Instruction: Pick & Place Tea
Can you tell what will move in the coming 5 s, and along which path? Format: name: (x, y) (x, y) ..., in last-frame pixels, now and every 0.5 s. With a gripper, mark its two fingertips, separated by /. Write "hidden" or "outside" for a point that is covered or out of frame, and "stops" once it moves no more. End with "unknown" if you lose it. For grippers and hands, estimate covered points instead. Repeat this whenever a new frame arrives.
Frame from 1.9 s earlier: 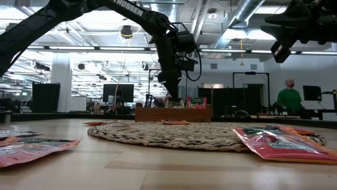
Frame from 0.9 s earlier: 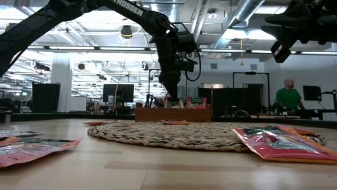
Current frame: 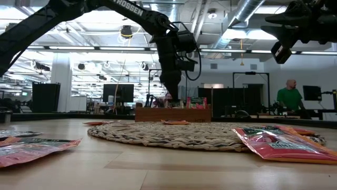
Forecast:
beige tea packet: (14, 134) (14, 134) (14, 134) (14, 134) (14, 134) (14, 134) (14, 134) (14, 134) (16, 134) (22, 130) (37, 113)
robot's left gripper: (177, 99)/(177, 100) (171, 78)/(172, 82) (131, 30)/(133, 24) (92, 51)/(87, 45) (28, 99)/(12, 93) (30, 116)/(14, 111) (24, 140)/(7, 139) (33, 140)/(18, 141) (37, 139)/(25, 142) (39, 136)/(35, 137) (49, 119)/(49, 119)

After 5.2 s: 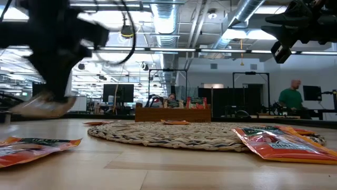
beige tea packet: (43, 106) (126, 55) (146, 70) (166, 85) (174, 96) (174, 103) (174, 106) (174, 107) (174, 108) stops
robot's left gripper: (60, 99)/(60, 99) (129, 50)/(129, 50) (169, 44)/(169, 44) (179, 71)/(179, 71) (175, 85)/(175, 85) (173, 98)/(173, 98) (175, 98)/(175, 98) (176, 99)/(176, 99) (175, 98)/(175, 98) (177, 97)/(176, 100) (168, 69)/(167, 75)

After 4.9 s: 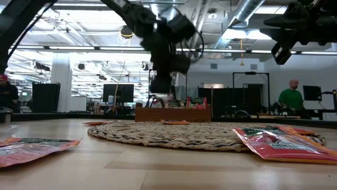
orange tea packet: (284, 144) (284, 144) (284, 144) (284, 144) (284, 144) (285, 144) (283, 145) (280, 146) (278, 147) stops
robot's left gripper: (169, 78)/(167, 84) (149, 54)/(150, 55) (97, 96)/(99, 96) (88, 103)/(91, 103) (83, 103)/(84, 103) (77, 91)/(77, 92) (73, 95)/(74, 96) (75, 99)/(77, 99) stops
robot's right gripper: (263, 25)/(260, 31) (263, 23)/(260, 30) (272, 7)/(267, 15) (292, 58)/(288, 64) (295, 92)/(290, 99) (286, 121)/(281, 130) (285, 127)/(280, 132) (283, 122)/(279, 126) (281, 119)/(277, 122) (285, 124)/(280, 127) (282, 123)/(277, 126)

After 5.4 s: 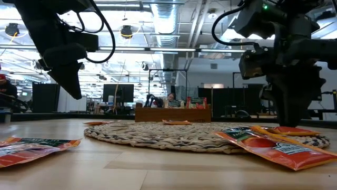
orange tea packet: (293, 131) (291, 129) (290, 126) (269, 110) (243, 89) (219, 71) (204, 56) (189, 42) (182, 43) (180, 51) (169, 53)
orange tea packet: (277, 147) (277, 147) (276, 147) (281, 148) (288, 148) (293, 148) stops
orange tea packet: (177, 122) (176, 122) (176, 122) (179, 122) (181, 122) stops
round woven placemat: (206, 137) (205, 137) (205, 137) (210, 137) (216, 137) (221, 137) stops
robot's left gripper: (77, 98)/(79, 99) (78, 98)/(79, 99) (79, 98)/(80, 98) (79, 98)/(81, 98) (81, 97)/(82, 97) (107, 77)/(108, 75) (156, 24)/(159, 20) (167, 12)/(169, 6) (166, 15)/(170, 4) (163, 27)/(169, 11) (155, 38)/(160, 22)
robot's right gripper: (289, 127)/(284, 129) (292, 142)/(286, 143) (287, 141)/(284, 141) (286, 140)/(286, 140) (270, 102)/(270, 102) (221, 56)/(221, 56) (197, 33)/(197, 33) (193, 28)/(193, 28) (191, 30)/(191, 30) (192, 41)/(192, 41) (177, 44)/(177, 44)

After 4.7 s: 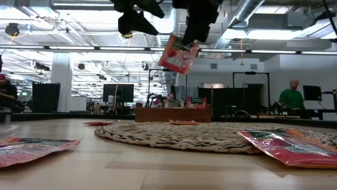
orange tea packet: (179, 54) (165, 52) (163, 51) (163, 47) (160, 44) (157, 42) (156, 50) (154, 60) (153, 70) (157, 73) (159, 87)
robot's left gripper: (159, 33)/(163, 17) (154, 38)/(160, 22) (151, 44)/(156, 32) (144, 46)/(149, 35) (153, 40)/(159, 27) (156, 35)/(157, 32) (156, 33)/(156, 33) (156, 35)/(156, 35) (151, 60)/(151, 60) (155, 64)/(155, 64) (157, 82)/(157, 82)
robot's right gripper: (185, 44)/(185, 44) (173, 42)/(173, 42) (170, 41)/(170, 41) (168, 33)/(168, 33) (164, 30)/(164, 30) (164, 30)/(164, 30) (165, 29)/(165, 31) (178, 43)/(178, 47) (206, 46)/(205, 48) (222, 48)/(222, 51) (228, 37)/(228, 42)

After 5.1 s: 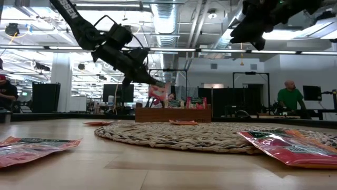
orange tea packet: (160, 91) (155, 96) (153, 101) (152, 104) (152, 106) stops
robot's left gripper: (156, 83)/(156, 83) (150, 86)/(150, 86) (152, 92)/(152, 92) (148, 96)/(148, 96) (149, 94)/(149, 94) (150, 100)/(150, 100) (149, 100)/(149, 100) (150, 86)/(153, 83) (152, 44)/(152, 35) (127, 83)/(131, 78) (108, 95)/(107, 96)

